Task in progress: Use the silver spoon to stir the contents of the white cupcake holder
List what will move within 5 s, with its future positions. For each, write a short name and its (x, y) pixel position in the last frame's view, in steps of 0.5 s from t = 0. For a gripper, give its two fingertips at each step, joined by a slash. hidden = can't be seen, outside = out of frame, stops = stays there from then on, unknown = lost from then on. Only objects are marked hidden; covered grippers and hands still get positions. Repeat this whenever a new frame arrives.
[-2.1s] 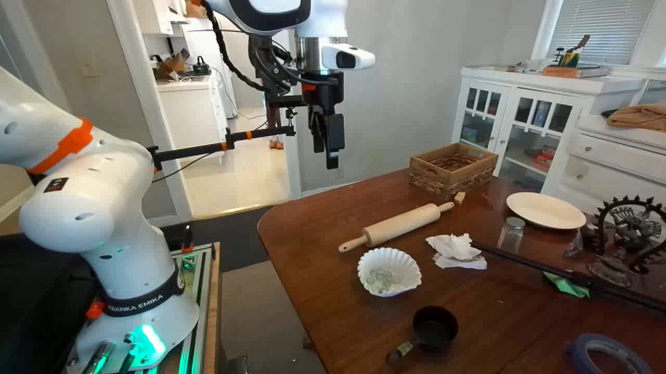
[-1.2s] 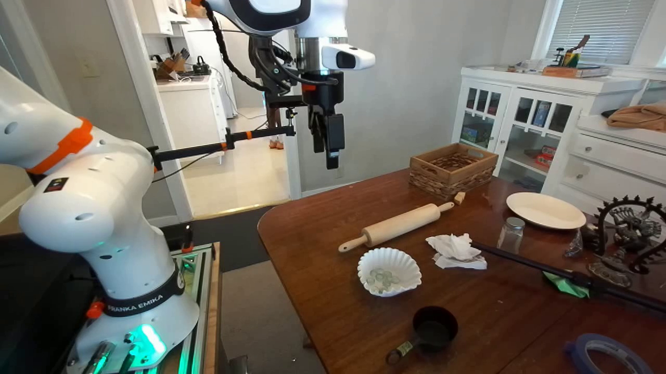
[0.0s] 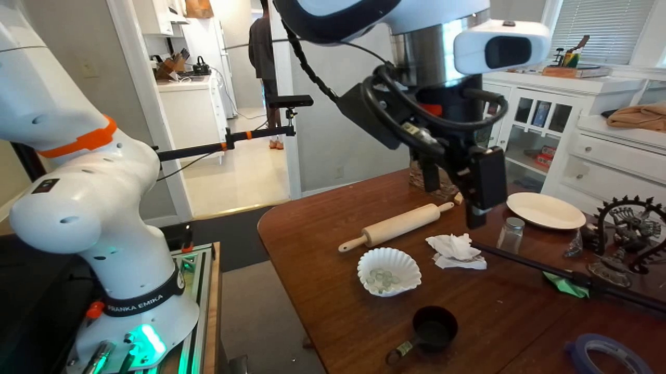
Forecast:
gripper: (476, 226)/(434, 194) (519, 320)/(472, 265) (532, 328)/(480, 271) outside/(545, 322) outside outside outside outside outside outside outside

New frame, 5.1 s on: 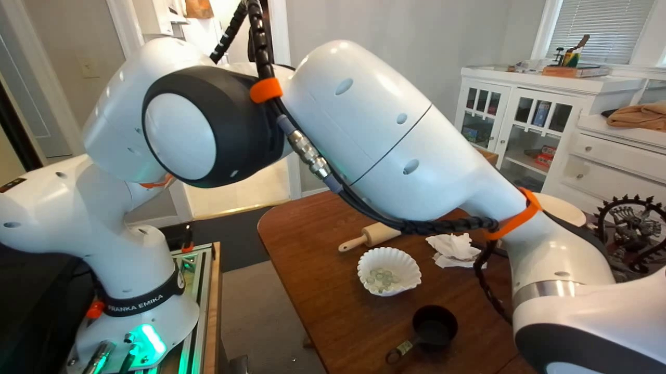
gripper: outside outside outside outside outside outside (463, 370)/(463, 369) (467, 349)/(467, 349) (482, 343)/(482, 342) (498, 338)/(496, 335) (516, 373)/(509, 341)

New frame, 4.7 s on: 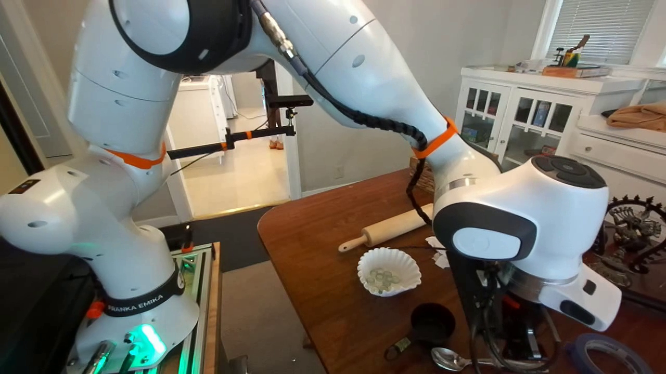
silver spoon: (482, 362) (482, 362) (482, 362) (482, 362) (482, 362) (482, 362) (482, 362) (481, 357) (475, 332) (469, 308) (461, 286)
black measuring cup: (427, 328) (427, 328) (427, 328) (427, 328) (427, 328) (427, 328) (427, 328) (426, 327) (425, 321) (424, 314) (424, 310)
gripper: (508, 357)/(502, 341) outside/(512, 333) outside/(502, 333) outside/(501, 334) outside/(496, 334) outside/(493, 346) outside/(491, 349) outside/(488, 361) (494, 369)/(493, 362) (492, 332)/(491, 326) (462, 288)/(460, 283)

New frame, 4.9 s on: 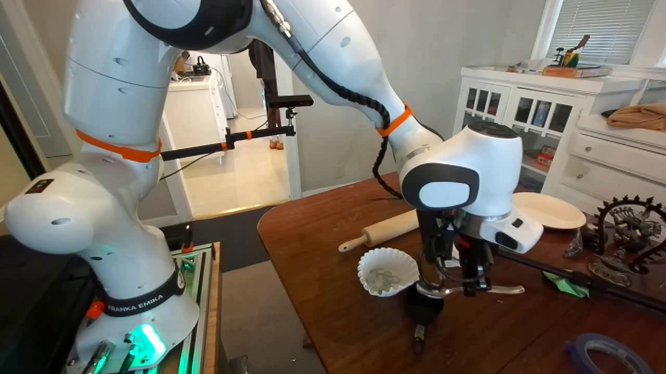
silver spoon: (465, 290) (448, 275) (435, 263) (436, 260) (429, 257) (423, 255) (419, 255) (420, 267) (422, 272) (423, 263) (418, 255)
gripper: (470, 297)/(468, 292) (444, 272)/(442, 268) (439, 269)/(438, 265) (443, 262)/(441, 258) (437, 251)/(435, 248) (428, 246)/(426, 243) (425, 257)/(423, 254) (425, 269)/(423, 265) (427, 275)/(425, 272) (432, 265)/(430, 262) (424, 254)/(421, 252)

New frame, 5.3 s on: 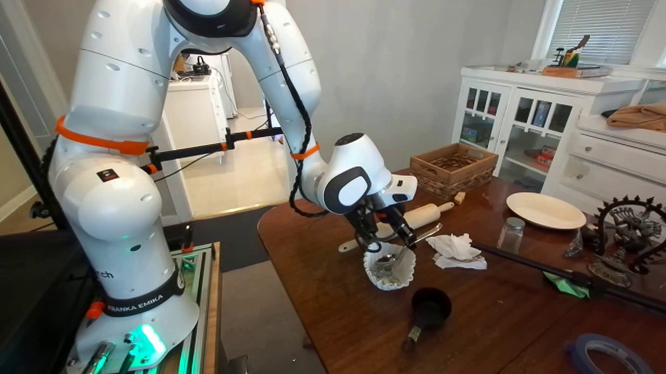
silver spoon: (406, 247) (404, 252) (395, 251) (394, 244) (393, 237) (392, 235) (394, 239) (395, 244) (395, 255) (399, 253) (404, 242)
white cupcake holder: (389, 266) (377, 268) stops
gripper: (412, 247)/(410, 245) (409, 256)/(406, 254) (401, 254)/(398, 252) (400, 223)/(397, 222) (397, 234)/(394, 233) (398, 233)/(395, 232) (398, 231)/(396, 229) (401, 243)/(398, 241) (398, 258)/(396, 256) (405, 258)/(403, 256) (414, 240)/(411, 239)

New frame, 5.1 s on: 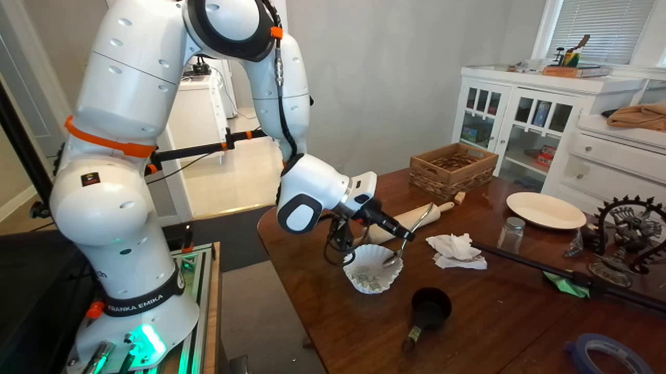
silver spoon: (406, 239) (393, 242) (380, 244) (389, 242) (399, 240) (382, 233) (380, 244) (391, 260) (400, 262) (389, 259) (379, 257)
white cupcake holder: (373, 269) (370, 267) (367, 265) (367, 265) (367, 266) (367, 266) (365, 267) (364, 271) (367, 274) (362, 275) (358, 276)
wooden rolling pin: (400, 225) (393, 221) (387, 217) stops
gripper: (412, 237)/(410, 235) (391, 229)/(388, 227) (385, 243)/(382, 240) (399, 251)/(397, 248) (405, 240)/(403, 238) (387, 230)/(384, 228) (384, 245)/(381, 242) (397, 260)/(395, 258) (406, 262)/(404, 259) (396, 242)/(393, 240) (383, 253)/(380, 251)

